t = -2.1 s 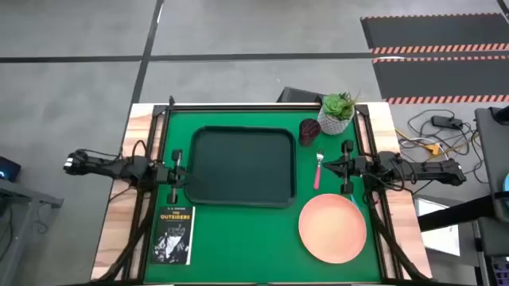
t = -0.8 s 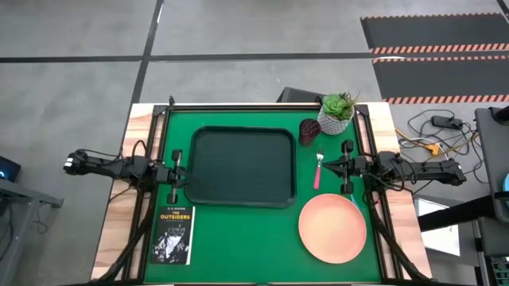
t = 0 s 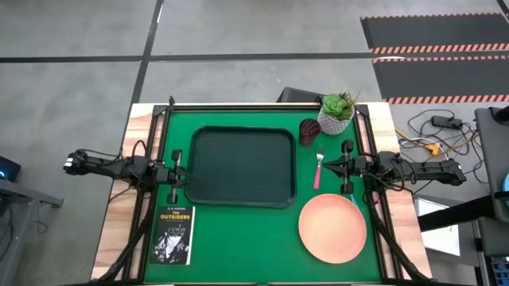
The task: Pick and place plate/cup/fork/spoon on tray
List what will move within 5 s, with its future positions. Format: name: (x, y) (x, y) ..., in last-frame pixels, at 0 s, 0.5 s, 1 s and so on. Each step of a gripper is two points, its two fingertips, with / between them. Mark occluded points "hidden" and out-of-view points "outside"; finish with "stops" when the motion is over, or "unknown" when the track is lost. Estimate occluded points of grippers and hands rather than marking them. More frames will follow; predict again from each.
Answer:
robot's left gripper: (199, 181)/(199, 181) (199, 181)/(199, 181) (199, 181)/(199, 181) (199, 181)/(199, 181) (199, 180)/(199, 180) (188, 170)/(188, 170) (184, 167)/(184, 167) (166, 157)/(166, 157) stops
robot's right gripper: (319, 168)/(319, 168) (319, 168)/(319, 168) (319, 168)/(319, 168) (319, 168)/(319, 167) (321, 164)/(321, 164) (326, 152)/(326, 152) (316, 146)/(316, 146) (306, 149)/(306, 149) (304, 140)/(304, 140) (301, 130)/(301, 130) (298, 133)/(300, 131)

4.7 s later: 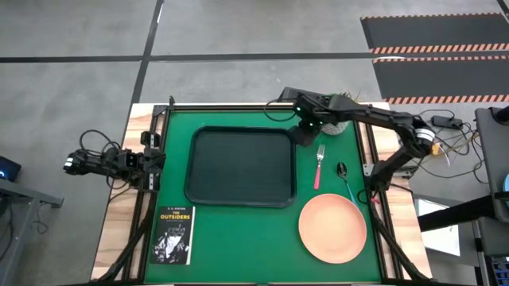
dark red cup: (309, 132) (309, 132) (309, 132) (308, 129) (300, 129) (287, 132) (279, 135) (278, 136) stops
robot's right gripper: (301, 129)/(301, 129) (297, 133)/(302, 129) (298, 135)/(303, 131) (301, 132)/(301, 132) (288, 132)/(288, 132) (271, 143)/(271, 142) (265, 145)/(265, 145) (264, 143)/(266, 140) (263, 139)/(265, 135) (245, 137)/(245, 136) (259, 137)/(259, 136)

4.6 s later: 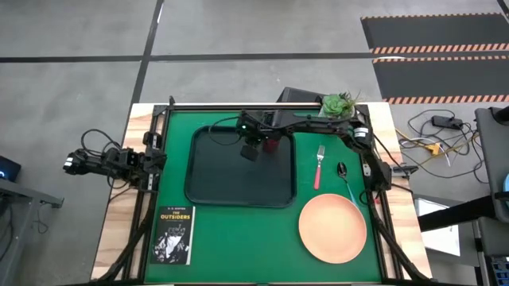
robot's left gripper: (163, 156)/(163, 156) (163, 156)/(163, 156) (164, 156)/(164, 156) (172, 160)/(172, 160) (180, 163)/(180, 163) (183, 164)/(183, 164) (174, 159)/(174, 159) (163, 153)/(163, 153) stops
robot's right gripper: (248, 139)/(248, 138) (260, 137)/(260, 136) (254, 139)/(255, 138) (249, 184)/(249, 183) (273, 222)/(273, 221) (291, 238)/(290, 237) (303, 239)/(304, 237) (296, 244)/(303, 238) (299, 238)/(304, 233) (299, 236)/(305, 231) (296, 238)/(300, 234)

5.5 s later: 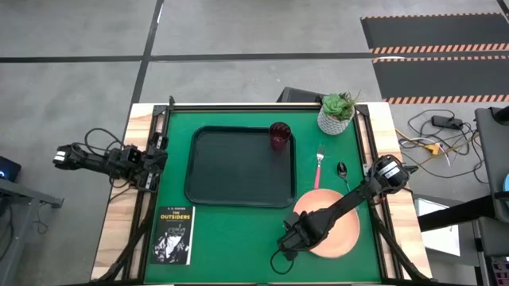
peach plate: (326, 223) (308, 230) (277, 210) (245, 185) (237, 167) (235, 162) (234, 163) (233, 164) (231, 163) (225, 161) (225, 161)
robot's right gripper: (301, 245)/(301, 245) (302, 260)/(302, 260) (278, 244)/(278, 244) (252, 214)/(252, 214) (245, 193)/(245, 193) (243, 188)/(243, 188) (241, 192)/(240, 189) (260, 191)/(259, 187) (266, 180)/(266, 180) (256, 175)/(256, 175) (268, 183)/(268, 183)

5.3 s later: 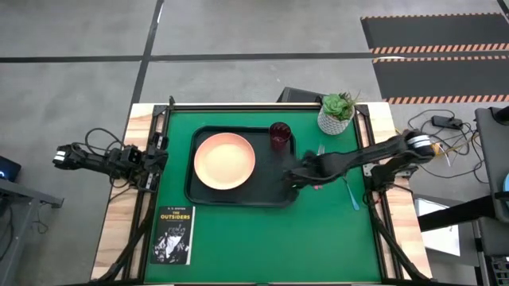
fork with pink handle: (319, 168) (319, 168) (319, 168) (320, 168) (321, 169) (309, 176) (282, 177) (268, 172) (274, 171) (281, 171) (281, 171)
robot's right gripper: (289, 175)/(289, 175) (316, 168)/(317, 167) (316, 168)/(323, 166) (317, 169)/(321, 168) (319, 170)/(320, 170) (306, 176)/(307, 176) (280, 180)/(281, 179) (271, 173)/(272, 172) (277, 169)/(279, 169) (282, 172)/(284, 172) (281, 173)/(286, 172)

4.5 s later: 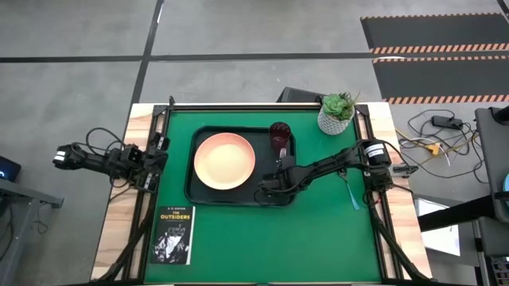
robot's right gripper: (282, 172)/(284, 172) (281, 173)/(286, 172) (283, 171)/(291, 170) (280, 174)/(284, 172) (284, 176)/(284, 176) (287, 179)/(287, 179) (286, 180)/(286, 180) (287, 178)/(287, 178) (306, 175)/(306, 175) (329, 175)/(329, 175) (341, 177)/(342, 177)

